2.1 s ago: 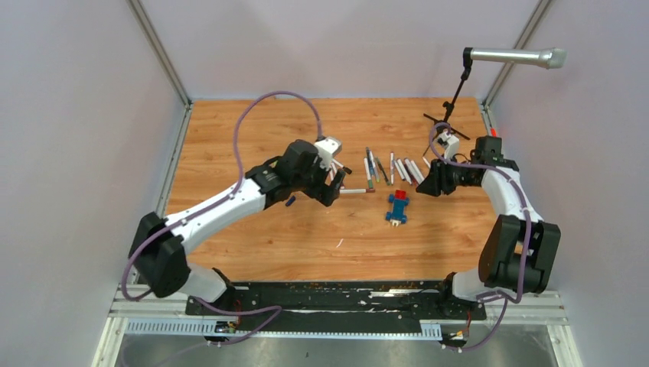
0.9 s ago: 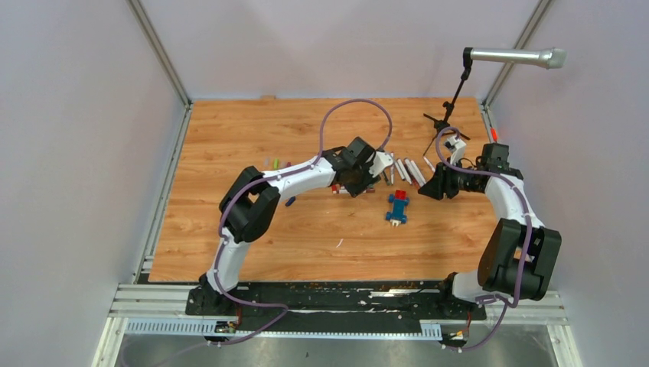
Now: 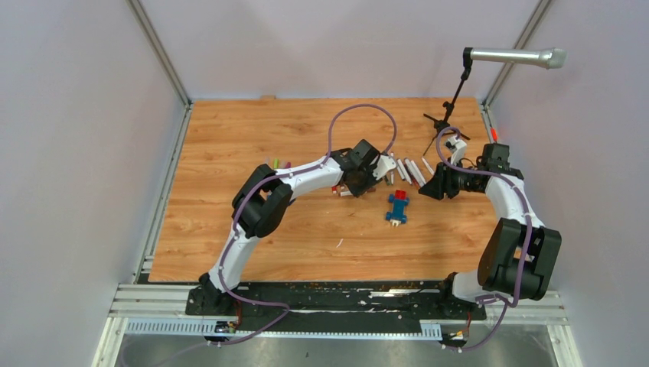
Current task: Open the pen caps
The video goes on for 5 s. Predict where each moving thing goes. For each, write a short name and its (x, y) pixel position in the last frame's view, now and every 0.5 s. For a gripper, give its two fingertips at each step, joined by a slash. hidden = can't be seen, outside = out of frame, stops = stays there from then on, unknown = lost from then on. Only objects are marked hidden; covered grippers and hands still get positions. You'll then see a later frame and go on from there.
white marker body (brown pen): (354, 192) (349, 202) (348, 204) (364, 190) (381, 176) (381, 182) (382, 186) (384, 188) (398, 192) (420, 187) (435, 180)
brown pen cap: (370, 190) (364, 196) (361, 188) (371, 171) (381, 154) hidden hidden hidden hidden hidden hidden
robot's left gripper: (360, 190)/(363, 195) (359, 198)/(359, 198) (354, 197)/(354, 197) (373, 173)/(373, 173) (382, 168)/(382, 168) (375, 165)/(384, 167) (389, 161)/(391, 162) (389, 162)/(389, 162) (350, 105)/(350, 105) (323, 143)/(323, 143) (321, 184)/(321, 184)
robot's right gripper: (419, 190)/(425, 187) (420, 190)/(426, 187) (415, 188)/(419, 184) (387, 196)/(386, 187) (373, 190)/(372, 186) (372, 196)/(371, 195) (372, 198)/(372, 197) (373, 203)/(372, 202) (382, 218)/(381, 216) (404, 199)/(404, 198) (422, 188)/(423, 187)

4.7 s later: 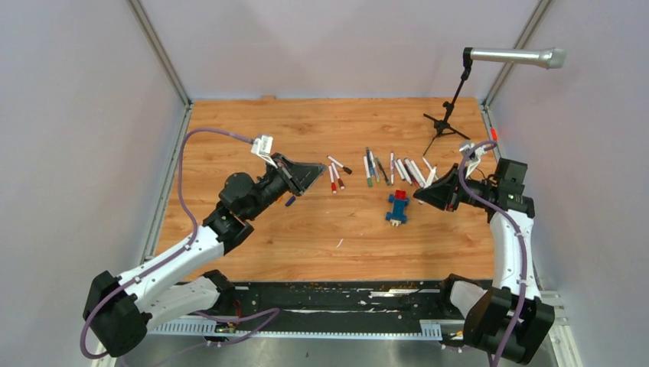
white marker body (brown pen): (428, 183) (439, 178) (446, 177) (454, 177) (459, 178) (453, 182) (448, 186) (445, 180) (443, 175) stops
robot's left gripper: (324, 165)/(324, 165) (315, 194)/(315, 194) (307, 213)/(307, 213) (305, 221)/(305, 221) (296, 228)/(296, 228) (288, 217)/(288, 217) (297, 208)/(300, 209) (292, 203)/(303, 208) (282, 202)/(308, 211) (286, 201)/(311, 207) (303, 196)/(326, 198)
robot's right gripper: (414, 193)/(414, 191) (425, 186)/(426, 185) (432, 185)/(433, 184) (444, 184)/(445, 183) (448, 185)/(450, 184) (443, 189)/(445, 189) (441, 195)/(443, 195) (455, 184)/(457, 183) (445, 177)/(447, 176) (443, 178)/(447, 177) (440, 170)/(445, 168)

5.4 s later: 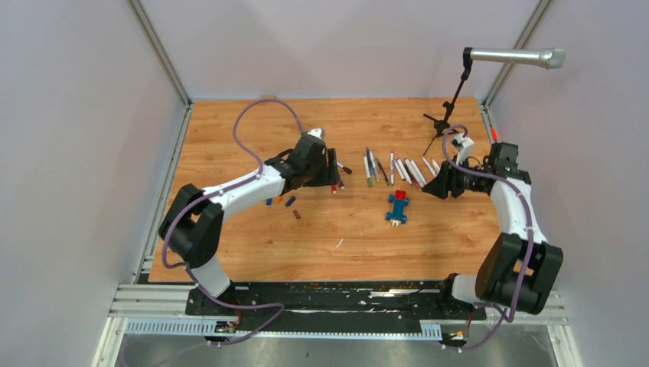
white marker body (red pen): (332, 176) hidden hidden hidden hidden hidden (370, 183) (368, 170) (365, 160) (360, 161) (359, 148)
red pen cap: (334, 189) (334, 189) (329, 190) (323, 191) (317, 193) (343, 200) (365, 204) (366, 190) (366, 180) (362, 181) (360, 168)
white marker with black cap: (340, 165) (340, 165) (344, 164) (349, 163) (355, 161) stops
robot's left gripper: (322, 181)/(340, 179) (326, 188)/(335, 188) (328, 189)/(337, 189) (332, 188)/(333, 188) (320, 193)/(320, 193) (351, 206)/(351, 206) (368, 205)/(368, 205) (372, 189)/(372, 189) (369, 183)/(369, 183) (364, 187)/(364, 187) (360, 185)/(360, 185)
robot's right gripper: (423, 188)/(430, 184) (421, 191)/(428, 187) (422, 190)/(429, 186) (422, 190)/(429, 186) (415, 192)/(420, 186) (380, 196)/(381, 189) (367, 193)/(366, 190) (366, 170)/(366, 170) (362, 159)/(362, 159) (358, 163)/(358, 163) (352, 159)/(352, 159)

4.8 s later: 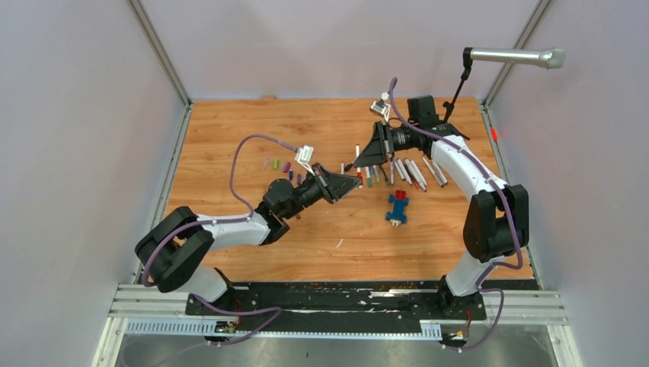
white marker body (red pen): (358, 160) (360, 123) (362, 123) (368, 153) (372, 171) (370, 160) (367, 150) (359, 142) (353, 142) (360, 181) (361, 200)
red pen cap: (360, 180) (359, 145) (361, 145) (368, 175) (372, 193) (371, 182) (369, 171) (363, 163) (357, 156) hidden (352, 217)
robot's left gripper: (362, 187)/(362, 187) (362, 245)/(362, 245) (346, 258)/(350, 264) (343, 200)/(361, 217) (367, 185)/(382, 199) (376, 187)/(381, 191) (376, 167)/(376, 167) (369, 159)/(369, 159) (367, 167)/(367, 167) (368, 201)/(368, 201) (354, 223)/(354, 223)
robot's right gripper: (355, 161)/(355, 161) (348, 136)/(348, 136) (358, 135)/(358, 135) (367, 172)/(367, 171) (367, 175)/(367, 174) (366, 175)/(366, 174) (360, 146)/(360, 145) (351, 135)/(351, 135) (349, 143)/(349, 143) (353, 156)/(352, 152) (380, 165)/(382, 136)

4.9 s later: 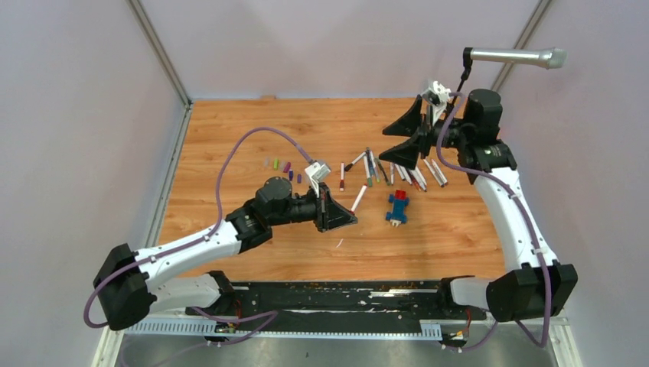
white marker body (red pen): (359, 198) (371, 214) (377, 215) (383, 215) (384, 210) (377, 196) (373, 192) (370, 191) (375, 198) (413, 190) hidden
red pen cap: (351, 215) (357, 228) (359, 225) (362, 221) (362, 210) (358, 187) (356, 181) (355, 180) (311, 146) hidden hidden
robot's left gripper: (356, 219)/(356, 219) (361, 234)/(361, 234) (361, 240)/(361, 240) (355, 232)/(362, 237) (337, 194)/(347, 200) (346, 180)/(353, 175) (356, 180)/(362, 175) (358, 176)/(359, 176) (285, 122)/(286, 121) (294, 167)/(295, 166) (307, 208)/(308, 208)
robot's right gripper: (378, 156)/(381, 133) (370, 218)/(356, 188) (371, 234)/(363, 224) (369, 230)/(368, 229) (372, 212)/(372, 210) (365, 195)/(365, 194) (360, 195)/(360, 194) (359, 193)/(359, 192) (363, 209)/(364, 208) (404, 184)/(405, 183) (422, 182)/(423, 181)

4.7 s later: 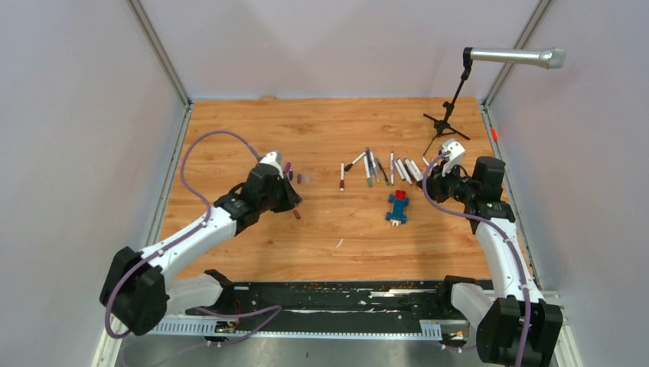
robot's left gripper: (299, 199)/(300, 199) (310, 205)/(311, 205) (303, 204)/(316, 205) (297, 181)/(318, 184) (284, 204)/(308, 209) (293, 207)/(315, 211) (312, 189)/(334, 190) (323, 182)/(346, 182) (331, 183)/(344, 184) (336, 184)/(346, 185) (338, 187)/(339, 187)
robot's right gripper: (417, 182)/(418, 181) (423, 183)/(424, 183) (430, 184)/(431, 183) (445, 177)/(447, 177) (447, 172)/(449, 172) (444, 175)/(448, 175) (443, 163)/(450, 161) (423, 181)/(432, 176) stops

